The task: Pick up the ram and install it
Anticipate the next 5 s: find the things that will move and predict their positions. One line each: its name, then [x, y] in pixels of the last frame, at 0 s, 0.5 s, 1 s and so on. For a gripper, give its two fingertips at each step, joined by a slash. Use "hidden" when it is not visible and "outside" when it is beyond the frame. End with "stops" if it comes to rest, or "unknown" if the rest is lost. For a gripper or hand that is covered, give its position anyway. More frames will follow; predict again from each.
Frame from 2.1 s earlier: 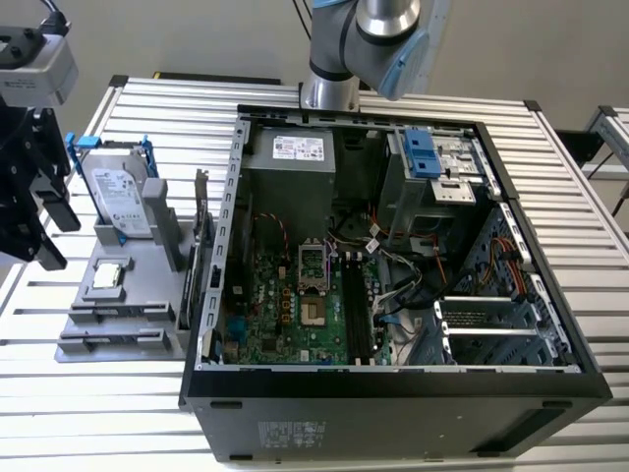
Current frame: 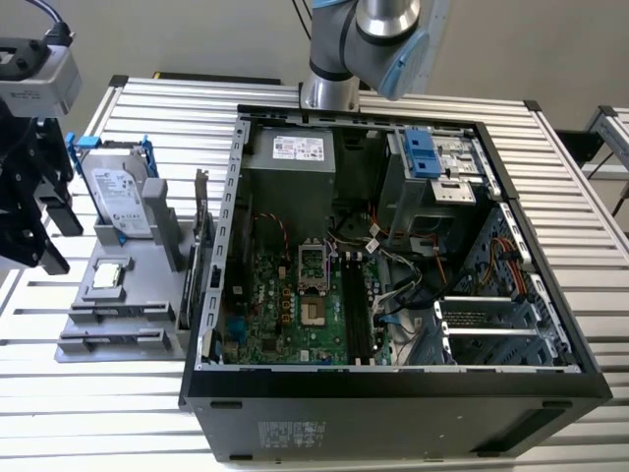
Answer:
black two-finger gripper: [74, 233]/[59, 271] [74, 235]/[60, 273] [76, 236]/[61, 274] [76, 237]/[62, 276] [77, 237]/[62, 277] [77, 238]/[63, 278] [77, 239]/[63, 278] stops

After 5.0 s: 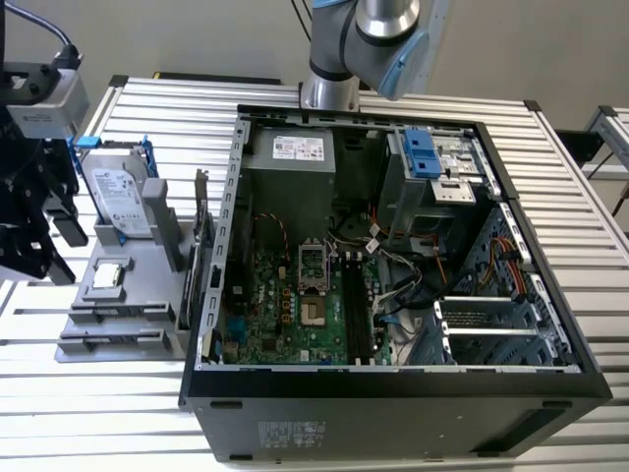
black two-finger gripper: [80, 244]/[66, 282] [80, 245]/[67, 284] [81, 247]/[67, 285] [82, 248]/[68, 286] [83, 249]/[69, 288] [84, 250]/[70, 289] [85, 252]/[71, 290] [85, 254]/[72, 291] stops

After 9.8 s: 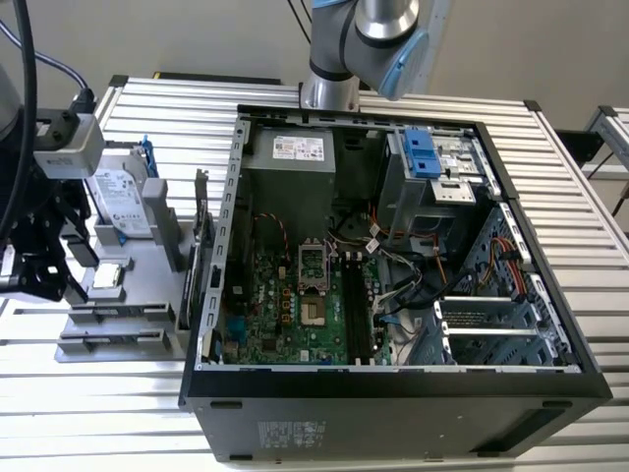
black two-finger gripper: [91, 265]/[80, 303] [92, 265]/[80, 304] [92, 266]/[81, 304] [92, 267]/[81, 305] [92, 268]/[81, 306] [93, 269]/[82, 308] [94, 271]/[84, 309] [95, 273]/[85, 310] stops

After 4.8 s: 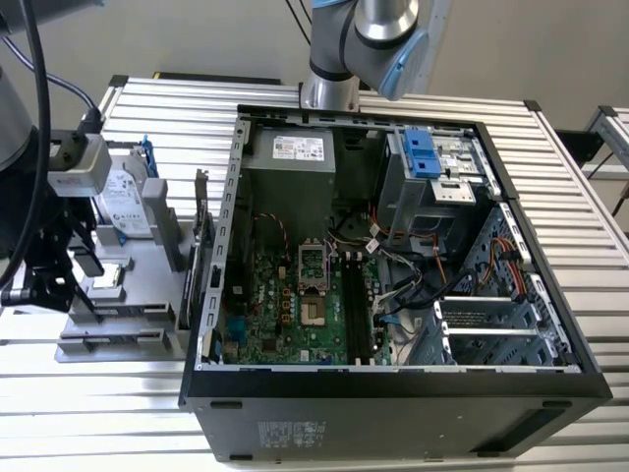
black two-finger gripper: [96, 275]/[86, 312] [98, 278]/[89, 315] [99, 281]/[90, 317] [100, 283]/[91, 320] [101, 286]/[92, 322] [102, 289]/[93, 324] [103, 291]/[94, 327] [104, 294]/[95, 330] [104, 297]/[95, 332] [104, 300]/[96, 335] [104, 303]/[96, 337]

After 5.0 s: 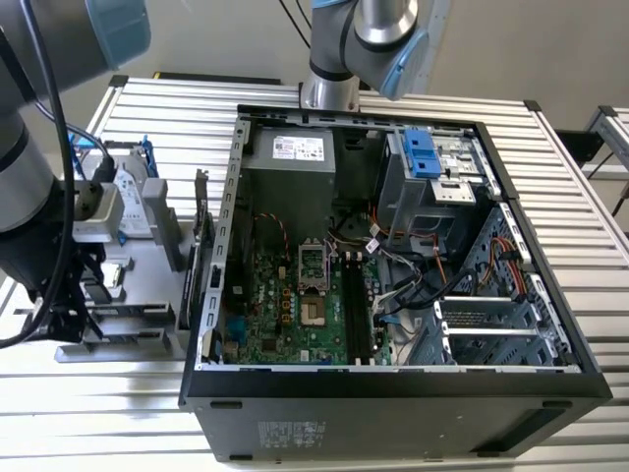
black two-finger gripper: [104, 303]/[96, 337] [105, 306]/[97, 341] [106, 309]/[98, 344] [107, 312]/[99, 347] [108, 314]/[100, 349] [108, 315]/[100, 351] [109, 317]/[101, 353] [110, 318]/[102, 354] [110, 320]/[102, 355] stops

